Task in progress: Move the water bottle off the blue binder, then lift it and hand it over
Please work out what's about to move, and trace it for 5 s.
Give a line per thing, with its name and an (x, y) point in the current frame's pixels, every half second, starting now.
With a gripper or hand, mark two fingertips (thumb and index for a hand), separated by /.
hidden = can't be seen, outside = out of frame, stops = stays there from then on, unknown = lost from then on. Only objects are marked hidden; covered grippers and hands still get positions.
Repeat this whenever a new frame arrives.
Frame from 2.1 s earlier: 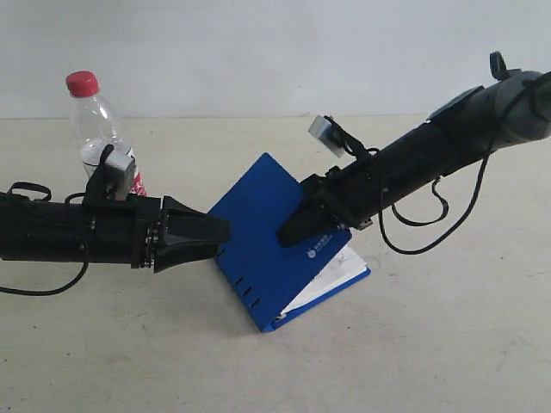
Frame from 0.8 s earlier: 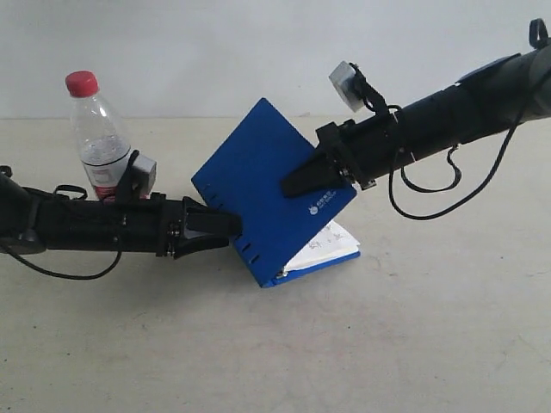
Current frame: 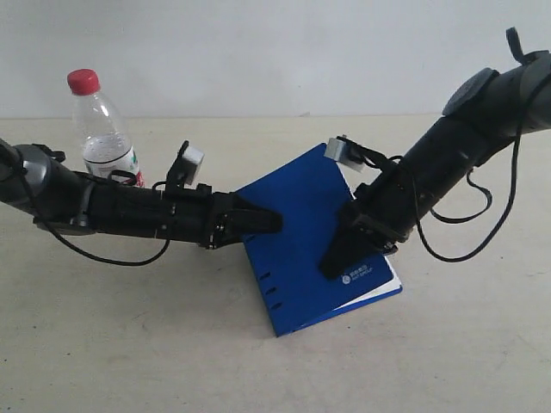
blue ring binder: (315, 239) (317, 238) (313, 238) (315, 237) (313, 239) (303, 240) (288, 199) (221, 160) (131, 116) (158, 100) (174, 114)
human hand: outside outside outside outside outside outside (161, 3)/(188, 8) (168, 17)/(206, 18) (175, 30)/(228, 14) (187, 19)/(211, 11) (194, 35)/(225, 25)
robot's left gripper: (275, 233)/(285, 226) (278, 227)/(284, 222) (273, 231)/(279, 226) (273, 228)/(279, 222) (270, 231)/(283, 216) (279, 222)/(283, 216) (266, 175)/(271, 173) (173, 131)/(184, 138) (76, 51)/(94, 58) outside outside
robot's right gripper: (320, 275)/(330, 275) (379, 216)/(405, 213) (400, 225)/(401, 226) (352, 220)/(352, 220) (327, 222)/(327, 222) (361, 192)/(361, 192) (540, 83)/(540, 83) outside outside outside outside

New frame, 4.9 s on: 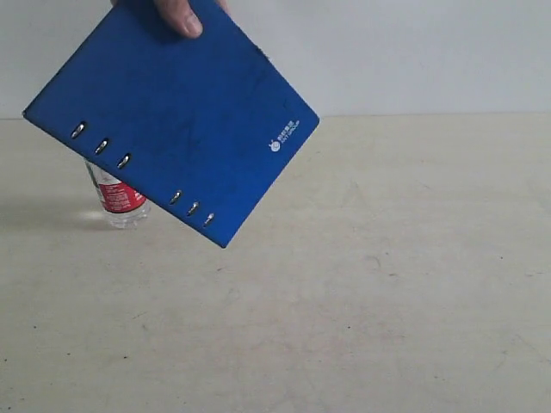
blue ring binder: (176, 111) (165, 128) (146, 139) (154, 173) (190, 142) (229, 160) (250, 178) hidden (153, 151) (155, 161) (159, 177)
human hand: (195, 32)/(226, 20) (189, 50)/(221, 45) (182, 60)/(202, 46) (168, 85)/(213, 72) (172, 85)/(212, 60) (223, 119)/(219, 110) (238, 139)/(214, 165) outside (142, 108)/(162, 172) (134, 111)/(146, 181) (120, 117)/(120, 195)

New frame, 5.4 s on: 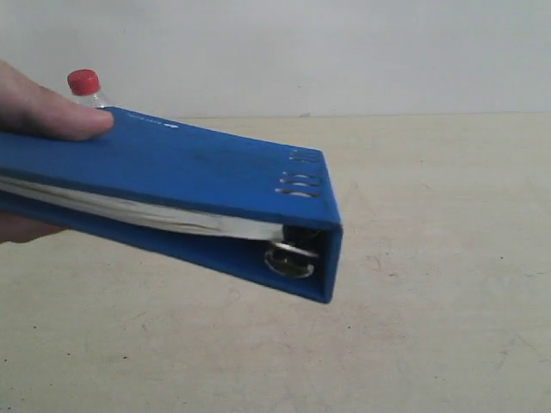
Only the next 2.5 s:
blue ring binder: (162, 190) (135, 165) (172, 190) (177, 180) (171, 158) (165, 141)
human hand: (109, 122)/(99, 206) (95, 108)/(104, 188) (142, 131)/(148, 215) (153, 124)/(167, 205) (151, 109)/(178, 184) (150, 96)/(187, 167)

